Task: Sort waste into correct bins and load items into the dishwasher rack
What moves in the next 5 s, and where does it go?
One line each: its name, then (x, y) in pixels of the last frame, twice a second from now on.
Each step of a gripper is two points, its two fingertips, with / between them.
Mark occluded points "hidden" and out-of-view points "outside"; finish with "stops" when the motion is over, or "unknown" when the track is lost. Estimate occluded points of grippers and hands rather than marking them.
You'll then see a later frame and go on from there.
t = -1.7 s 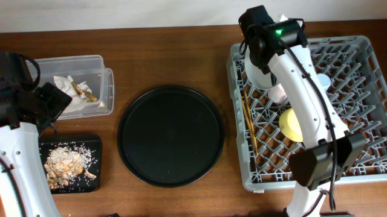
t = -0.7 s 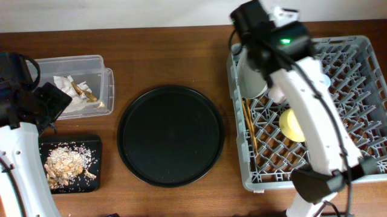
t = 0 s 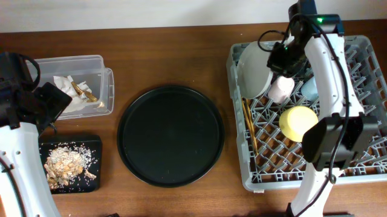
robot's right gripper: (273, 72)/(273, 72) (281, 63)/(281, 63) (301, 127)/(303, 127) (274, 162)/(308, 168) (270, 142)/(302, 143) (266, 143)/(297, 135) (263, 132)/(294, 123) (265, 134)/(296, 127) (272, 132)/(304, 128) stops

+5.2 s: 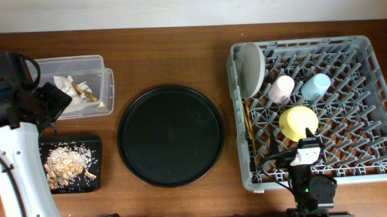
robot's left gripper: (34, 134)/(60, 103) (34, 134)/(60, 103) (34, 134)/(60, 103) (34, 134)/(60, 103) (37, 166)/(63, 134) (76, 163)/(102, 142) (88, 159)/(117, 145) (98, 142)/(128, 135) (99, 138)/(132, 137) stops

